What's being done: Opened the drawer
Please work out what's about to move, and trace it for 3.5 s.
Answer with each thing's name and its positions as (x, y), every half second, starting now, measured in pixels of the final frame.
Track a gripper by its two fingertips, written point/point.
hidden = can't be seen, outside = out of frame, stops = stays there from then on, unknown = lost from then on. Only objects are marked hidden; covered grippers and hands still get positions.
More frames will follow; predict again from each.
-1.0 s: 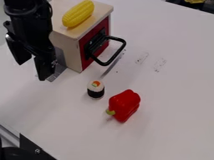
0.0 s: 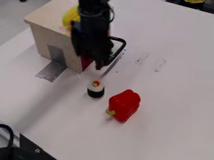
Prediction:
red-fronted wooden drawer with black handle: (77, 39) (77, 39) (77, 39) (77, 39) (93, 44) (110, 49) (117, 51) (122, 52)
black robot gripper: (79, 55)/(99, 69) (106, 52)/(125, 64) (106, 58)/(123, 72) (109, 63)/(118, 70) (128, 73)/(135, 78) (147, 79)/(153, 84) (153, 63)/(168, 73) (156, 47)/(179, 62)

